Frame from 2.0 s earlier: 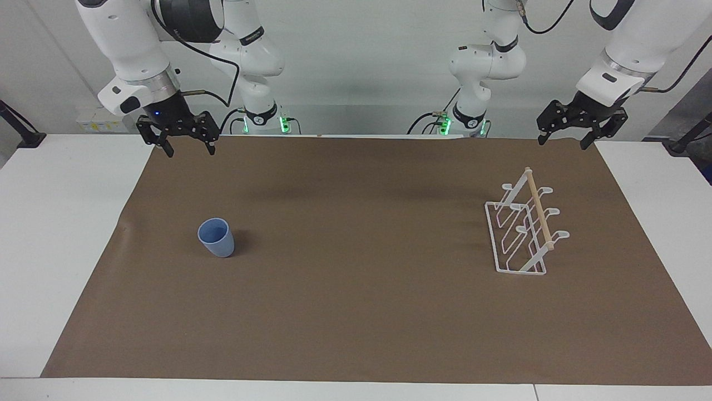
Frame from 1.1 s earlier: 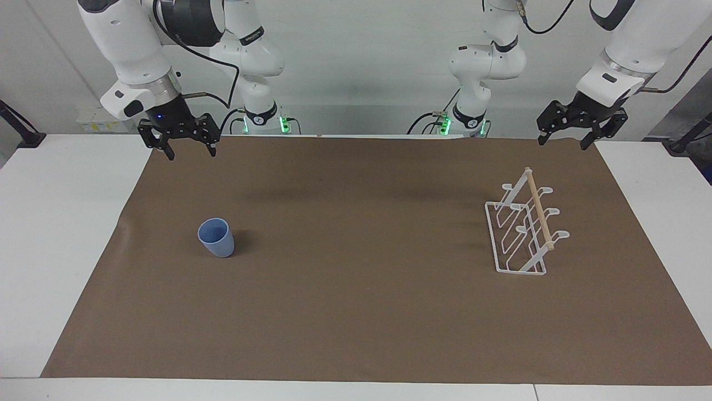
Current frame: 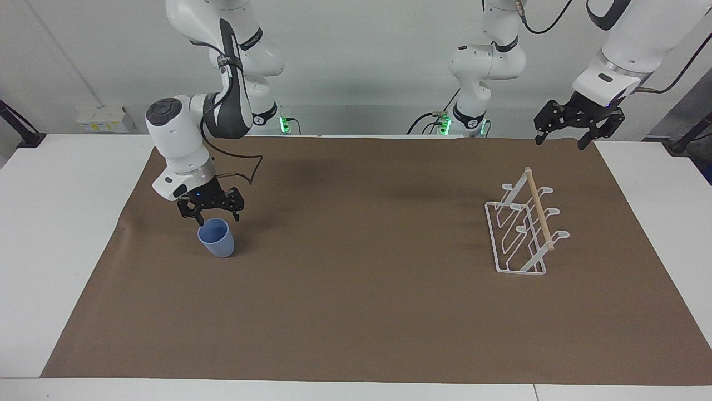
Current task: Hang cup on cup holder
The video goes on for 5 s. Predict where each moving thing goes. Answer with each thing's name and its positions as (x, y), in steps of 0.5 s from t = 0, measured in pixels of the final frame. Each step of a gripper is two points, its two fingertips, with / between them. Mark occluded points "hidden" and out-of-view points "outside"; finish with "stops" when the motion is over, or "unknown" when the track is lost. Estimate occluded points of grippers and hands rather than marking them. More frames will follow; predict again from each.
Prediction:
blue plastic cup: (217, 237) (221, 240) (223, 242) (224, 242) (224, 242) (224, 242) (224, 240) (214, 227) (200, 214) (280, 180) (359, 156)
robot's right gripper: (203, 224)/(236, 220) (211, 228)/(244, 223) (212, 229)/(246, 223) (216, 230)/(249, 224) (224, 236)/(253, 230) (236, 236)/(243, 235) (236, 234)/(238, 234) (217, 214)/(219, 213) (213, 191)/(215, 190) (278, 174)/(280, 173) (357, 153)/(358, 153)

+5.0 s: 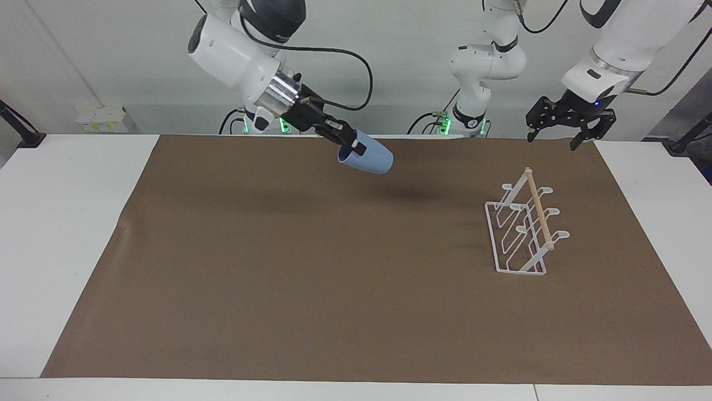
blue plastic cup: (366, 154) (398, 135) (402, 132) (409, 130) (409, 130) (408, 130) (406, 130) (410, 133) (424, 137) (488, 156) (537, 164)
robot's left gripper: (533, 139)/(572, 146) (518, 132)/(554, 152) (496, 126)/(517, 156) (443, 121)/(454, 150) (420, 126)/(428, 152) (411, 133)/(418, 153) (409, 132)/(415, 152) (416, 135)/(423, 155) (479, 152)/(491, 172) (526, 155)/(538, 172) (556, 164)/(565, 183)
robot's right gripper: (363, 151)/(364, 152) (392, 136)/(393, 136) (400, 131)/(401, 132) (404, 131)/(405, 132) (404, 131)/(405, 132) (403, 131)/(404, 132) (402, 130)/(406, 133) (399, 127)/(408, 134) (391, 135)/(402, 137) (352, 164)/(368, 161) (290, 187)/(311, 184)

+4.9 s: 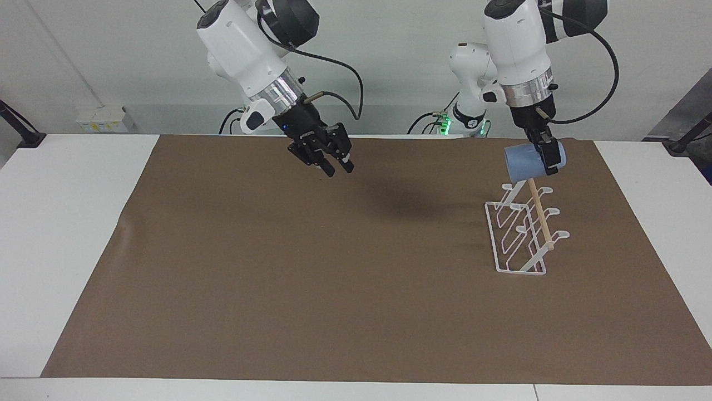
blue plastic cup: (535, 160) (543, 180) (538, 191) (530, 202) (530, 207) (530, 208) (533, 209) (535, 210) (531, 217) (518, 233) (512, 241)
robot's left gripper: (554, 160)/(564, 179) (550, 178)/(556, 197) (552, 179)/(559, 197) (542, 193)/(548, 210) (543, 193)/(549, 210) (544, 194)/(550, 211) (546, 196)/(552, 213) (549, 196)/(556, 213) (547, 195)/(555, 216) (544, 189)/(557, 208) (542, 158)/(573, 173)
robot's right gripper: (301, 184)/(322, 181) (247, 189)/(270, 187) (230, 181)/(253, 179) (224, 178)/(250, 175) (219, 176)/(250, 173) (209, 175)/(248, 172) (208, 174)/(247, 173) (208, 174)/(247, 173) (209, 173)/(248, 173) (202, 173)/(240, 173) (202, 173)/(240, 173)

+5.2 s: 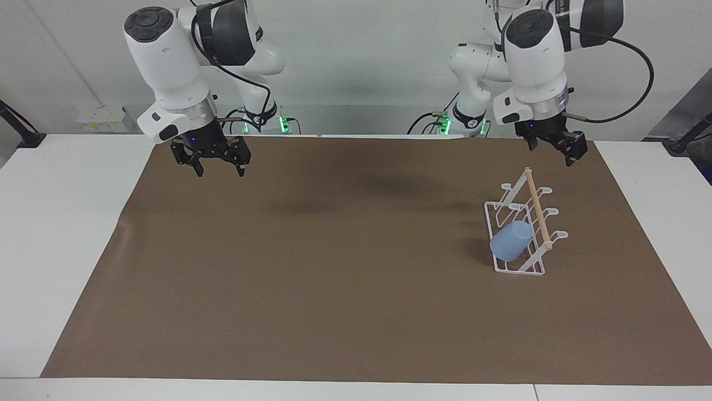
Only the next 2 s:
robot's left gripper: (537, 148)/(571, 162) (528, 139)/(565, 153) (553, 125)/(597, 134) (556, 130)/(598, 138) (563, 126)/(606, 131)

